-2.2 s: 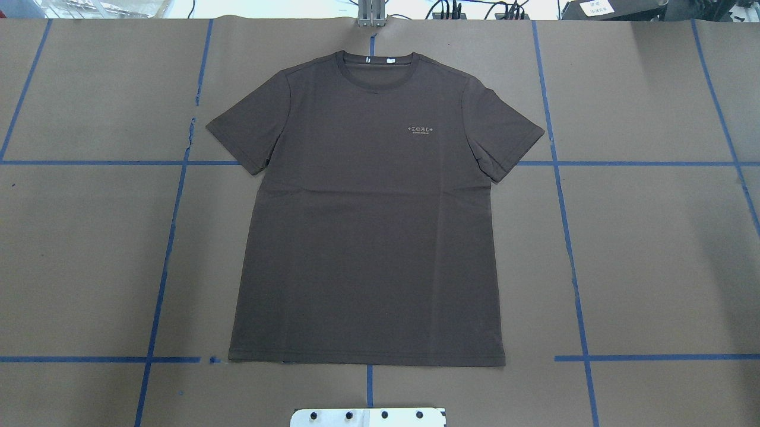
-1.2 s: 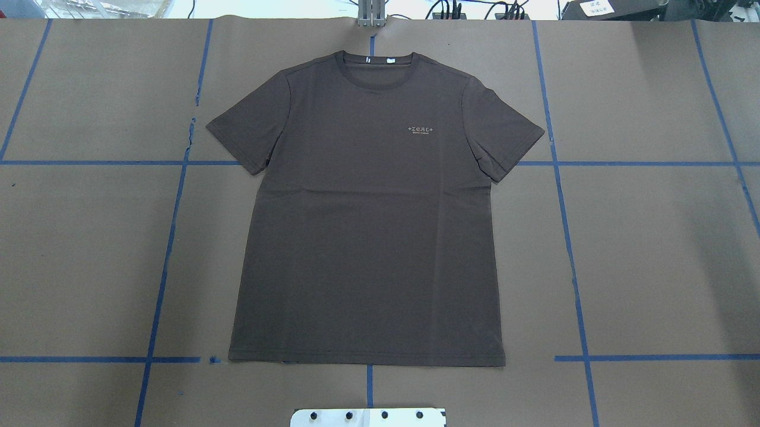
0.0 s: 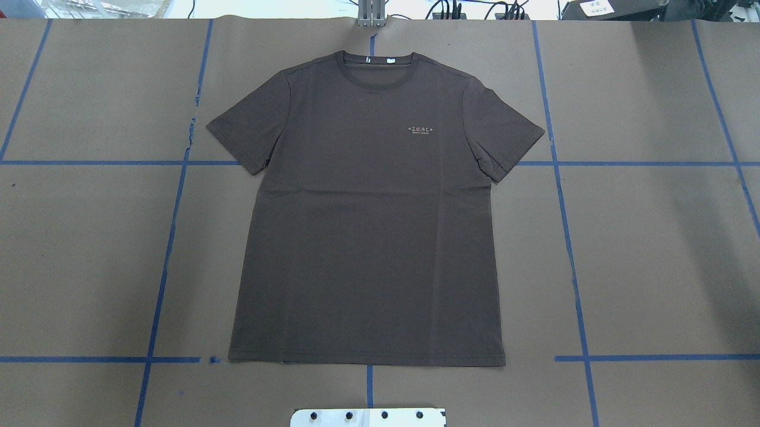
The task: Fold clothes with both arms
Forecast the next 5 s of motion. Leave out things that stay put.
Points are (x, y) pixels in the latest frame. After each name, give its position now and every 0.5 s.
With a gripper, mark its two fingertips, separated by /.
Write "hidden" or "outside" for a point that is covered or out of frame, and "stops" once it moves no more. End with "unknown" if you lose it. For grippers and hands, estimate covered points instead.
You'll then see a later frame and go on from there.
robot's right gripper: outside (637, 111)/(681, 107) (534, 103)/(569, 106) (529, 120)/(555, 122) (527, 129)/(552, 130) (528, 131)/(551, 132) (529, 132)/(549, 133) (534, 130)/(535, 130) (509, 111)/(509, 111) (457, 98)/(458, 99) (431, 100)/(443, 103)

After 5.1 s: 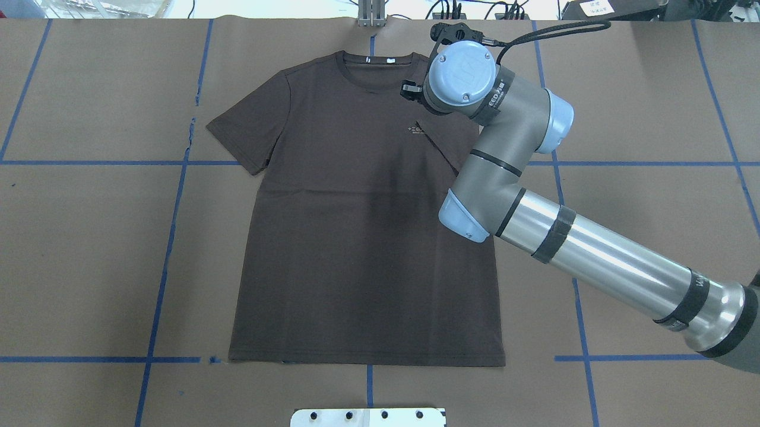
robot's left gripper: outside outside (44, 74)/(84, 87) (156, 94)/(176, 95) (188, 100)/(205, 101) (199, 108)/(215, 108) (205, 117)/(221, 117) (206, 120)/(221, 120) (205, 121)/(220, 121) (208, 124)/(222, 125) (215, 125)/(223, 126)
robot's right gripper: (426, 101)/(443, 105) (424, 94)/(469, 99) (521, 81)/(566, 79) (556, 86)/(602, 82) (560, 89)/(606, 85) (563, 91)/(609, 87) (566, 94)/(612, 90) (570, 97)/(615, 92) stops

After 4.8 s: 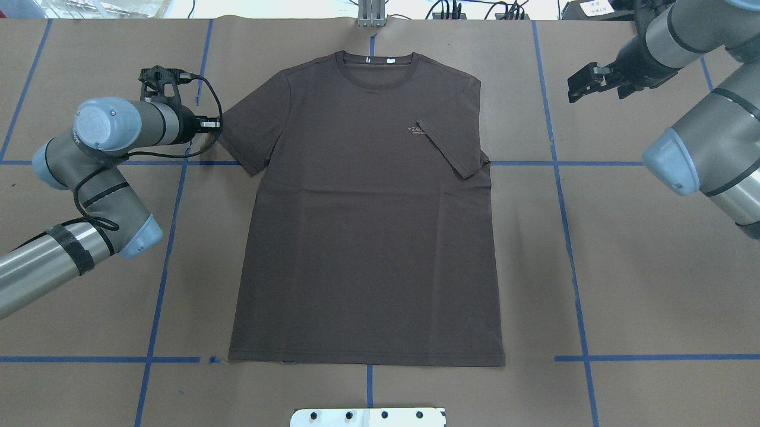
robot's left gripper: (209, 125)/(222, 125) (225, 122)/(226, 122) (267, 115)/(268, 115) (305, 127)/(307, 127) (288, 126)/(320, 129) (258, 156)/(302, 162) (243, 239)/(288, 241) (235, 315)/(277, 313) (224, 334)/(262, 334) (227, 349)/(263, 348) (231, 351)/(261, 350)
robot's right gripper: (572, 99)/(617, 94) (572, 99)/(617, 94) (572, 98)/(617, 94) (571, 98)/(617, 94) (555, 103)/(602, 101) (484, 160)/(532, 167) (452, 266)/(499, 277) (474, 318)/(517, 327) stops

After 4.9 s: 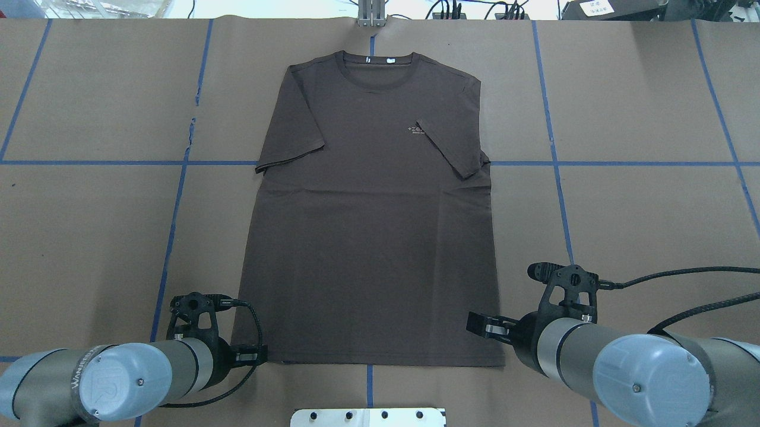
dark brown T-shirt: (372, 216) (372, 216) (372, 216) (372, 216) (372, 217) (373, 217) (373, 217) (373, 217) (373, 217) (372, 235) (370, 257)
robot's left gripper: (230, 351)/(262, 350) (238, 351)/(255, 350) (247, 349)/(249, 349) (248, 349)/(249, 349) (251, 351)/(252, 351) stops
robot's right gripper: (475, 319)/(520, 329) (476, 319)/(520, 328) (481, 323)/(523, 333) (492, 348)/(520, 357) (502, 363)/(521, 371) (498, 356)/(517, 363) (496, 350)/(515, 356) (495, 349)/(514, 356) (496, 349)/(514, 355) (497, 349)/(499, 350) (497, 344)/(497, 344)

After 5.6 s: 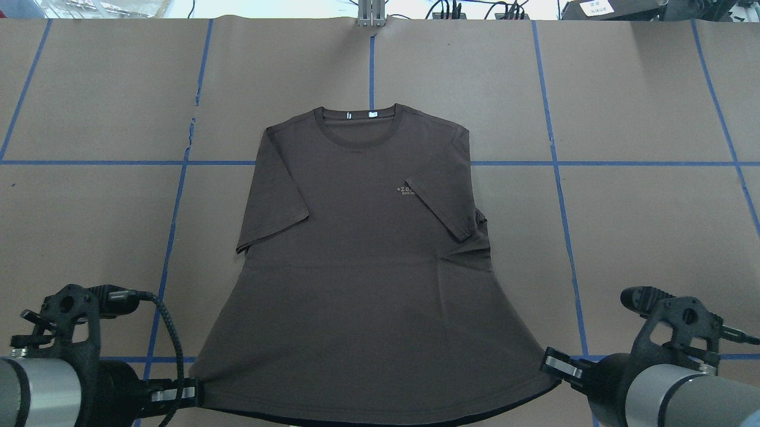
dark brown T-shirt: (368, 283) (371, 263) (369, 223) (369, 214) (367, 209) (365, 206) stops
robot's left gripper: (202, 391)/(203, 391) (202, 332)/(204, 332) (210, 228)/(211, 228) (224, 163)/(225, 163) (246, 144)/(247, 144) (251, 145)/(252, 145) (239, 144)/(256, 147) (188, 183)/(230, 193) (203, 239)/(239, 243) (234, 269)/(257, 270) (249, 275)/(250, 275)
robot's right gripper: (557, 365)/(557, 365) (566, 323)/(566, 323) (535, 225)/(535, 225) (519, 159)/(519, 159) (489, 142)/(489, 142) (485, 143)/(486, 144) (475, 138)/(490, 144) (460, 130)/(502, 144) stops

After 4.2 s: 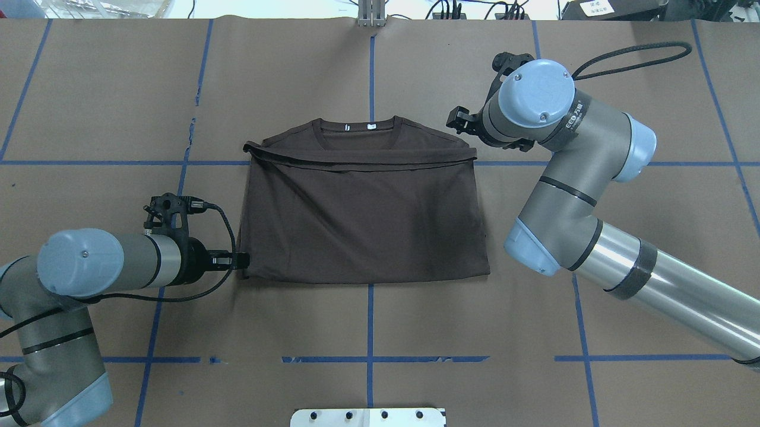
dark brown T-shirt: (363, 205) (363, 205) (357, 201) (349, 197) (334, 177) (318, 156) (306, 141) stops
robot's left gripper: (223, 259)/(251, 260) (242, 273)/(256, 273) (246, 272)/(247, 272) (208, 201)/(209, 201) (212, 98)/(213, 98) (211, 58)/(216, 59) (182, 77)/(214, 86) (171, 86)/(209, 95) (169, 90)/(207, 98) (166, 93)/(204, 101) (162, 96)/(200, 104)
robot's right gripper: (462, 131)/(504, 144) (464, 131)/(506, 145) (466, 132)/(508, 146) (467, 132)/(509, 146) (465, 129)/(508, 144) (462, 135)/(506, 149) (422, 129)/(464, 143) (392, 121)/(426, 133) (386, 136)/(413, 145) (387, 145)/(413, 153) (388, 149)/(411, 157)

